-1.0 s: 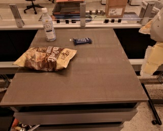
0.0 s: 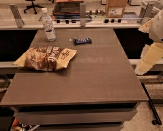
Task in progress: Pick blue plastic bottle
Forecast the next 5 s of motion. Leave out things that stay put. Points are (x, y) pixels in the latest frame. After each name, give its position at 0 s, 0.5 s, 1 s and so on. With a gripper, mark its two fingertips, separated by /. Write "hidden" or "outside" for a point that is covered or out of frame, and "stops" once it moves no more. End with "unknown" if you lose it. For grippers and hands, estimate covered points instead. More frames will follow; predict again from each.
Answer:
robot gripper: (138, 72)/(139, 29) (124, 68)/(134, 28) (111, 61)/(128, 25) (98, 53)/(116, 20) (86, 46)/(105, 17) (79, 43)/(99, 16) (73, 40)/(93, 15) (65, 37)/(86, 15) (55, 36)/(76, 17) (48, 35)/(67, 18) (44, 33)/(63, 17)

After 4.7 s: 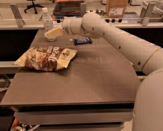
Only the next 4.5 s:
clear plastic bottle with white cap: (48, 25) (48, 25) (48, 25) (48, 25) (47, 25) (46, 26) (46, 26) (45, 24) (45, 18) (46, 14)
robot gripper: (46, 35)/(65, 18) (43, 32)/(61, 16) (40, 31)/(58, 15) (39, 30)/(54, 16) (40, 28)/(50, 18) (40, 26)/(47, 20) (40, 26)/(46, 20) (39, 25)/(45, 19) (39, 19)/(45, 13) (39, 14)/(46, 8)

